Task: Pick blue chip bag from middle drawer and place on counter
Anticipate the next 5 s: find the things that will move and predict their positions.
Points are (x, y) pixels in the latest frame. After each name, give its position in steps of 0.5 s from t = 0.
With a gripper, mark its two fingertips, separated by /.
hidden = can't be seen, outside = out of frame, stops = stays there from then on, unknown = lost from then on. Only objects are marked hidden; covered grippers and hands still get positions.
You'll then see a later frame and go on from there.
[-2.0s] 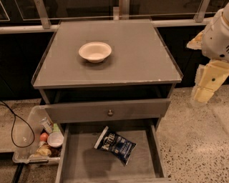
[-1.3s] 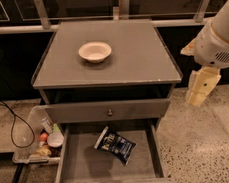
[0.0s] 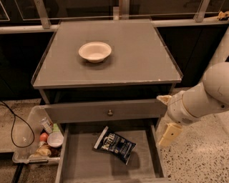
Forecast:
blue chip bag: (115, 145) (115, 145) (115, 145) (115, 145) (115, 145) (115, 145) (115, 145) (115, 145) (114, 146) (112, 149) (112, 150)
robot gripper: (157, 97)/(158, 146) (152, 104)/(151, 151) (148, 112)/(143, 155) (141, 118)/(133, 158) (132, 124)/(124, 162) (126, 124)/(119, 162) (123, 128)/(115, 165) (118, 135)/(110, 169) (115, 141)/(107, 169) (112, 146)/(109, 161) (111, 150)/(109, 158)

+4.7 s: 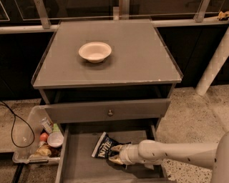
blue chip bag: (112, 149) (112, 150) (114, 149) (117, 147) (126, 137) (138, 124) (141, 119) (141, 120) (145, 114) (151, 96) (158, 63)
robot gripper: (111, 148)/(109, 159) (110, 150)/(109, 158) (112, 149)/(112, 155) (116, 146)/(116, 150) (127, 135)/(127, 140) (139, 118)/(138, 124) (142, 111)/(141, 117) (142, 113)/(141, 119) (145, 107)/(144, 114) (152, 88)/(151, 96) (159, 55)/(158, 63)

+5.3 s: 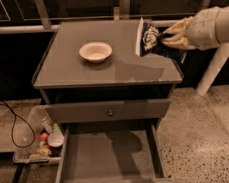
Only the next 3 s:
blue chip bag: (161, 41) (155, 34) (150, 40) (140, 51) (136, 55) (135, 54) (134, 54)
robot gripper: (163, 33)/(161, 41) (157, 25)/(155, 33) (153, 32)/(150, 39) (142, 46)/(140, 52) (134, 54)/(134, 59) (134, 53)/(134, 61) (135, 50)/(132, 68)

